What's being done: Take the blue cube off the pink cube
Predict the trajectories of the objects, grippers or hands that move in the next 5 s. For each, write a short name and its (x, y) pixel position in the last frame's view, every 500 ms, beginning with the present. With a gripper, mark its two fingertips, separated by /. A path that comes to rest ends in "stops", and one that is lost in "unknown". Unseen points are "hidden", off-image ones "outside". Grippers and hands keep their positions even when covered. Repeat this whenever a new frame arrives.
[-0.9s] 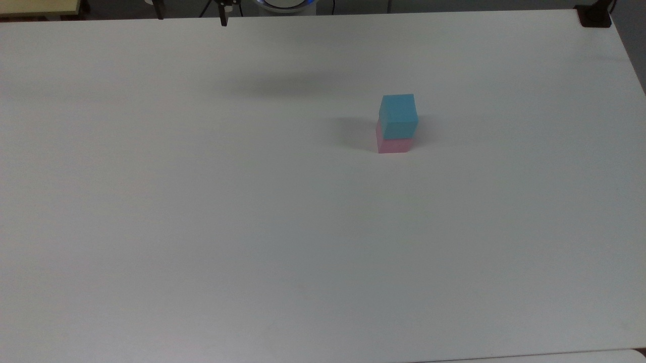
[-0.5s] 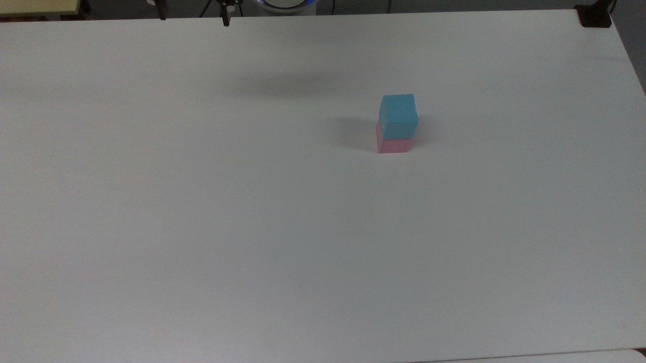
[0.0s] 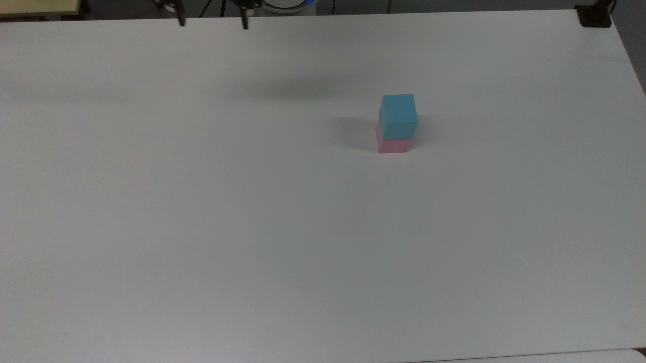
blue cube: (399, 117) (399, 117) (399, 117) (399, 117) (402, 115) (377, 90) (320, 76) (293, 100) (288, 107) stops
gripper: (183, 25)/(240, 28) (304, 57)/(356, 55) (358, 103)/(406, 105) (376, 109)/(422, 112) (390, 112)/(419, 114) (381, 88)/(407, 89) (313, 74)/(337, 74) (284, 95)/(308, 96) (275, 105)/(306, 107) (263, 99)/(305, 104) (242, 39)/(292, 50)

